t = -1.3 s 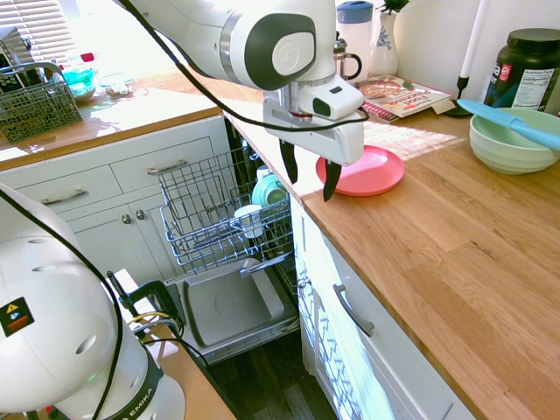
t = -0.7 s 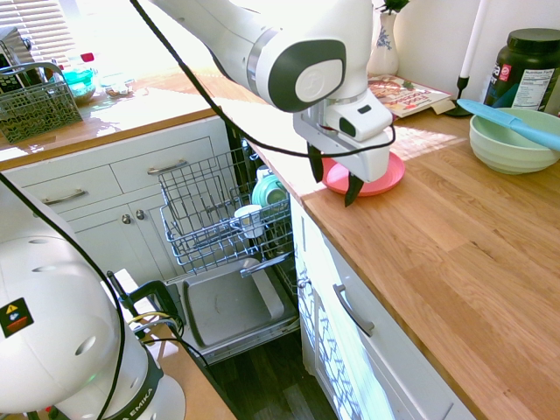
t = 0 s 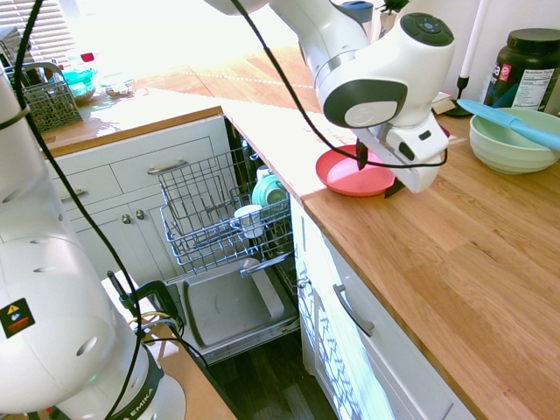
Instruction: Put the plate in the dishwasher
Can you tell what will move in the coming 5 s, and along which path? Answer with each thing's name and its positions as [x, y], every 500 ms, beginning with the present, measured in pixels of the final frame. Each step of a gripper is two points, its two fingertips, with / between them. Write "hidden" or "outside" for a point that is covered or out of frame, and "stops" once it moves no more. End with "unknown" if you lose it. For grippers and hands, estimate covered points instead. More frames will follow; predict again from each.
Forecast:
pink plastic plate: [360, 171] [358, 169] [355, 168] [351, 165] [341, 147] [301, 104] [269, 131] [237, 159] [214, 180] [211, 189] [212, 192]
robot gripper: [361, 170]/[385, 197] [362, 171]/[383, 193] [368, 178]/[381, 192] [377, 180]/[381, 186] [374, 145]/[377, 150] [326, 80]/[331, 85] [282, 106]/[288, 109] [239, 132]/[245, 132] [207, 153]/[213, 151] [201, 161]/[209, 160] [194, 163]/[208, 155]

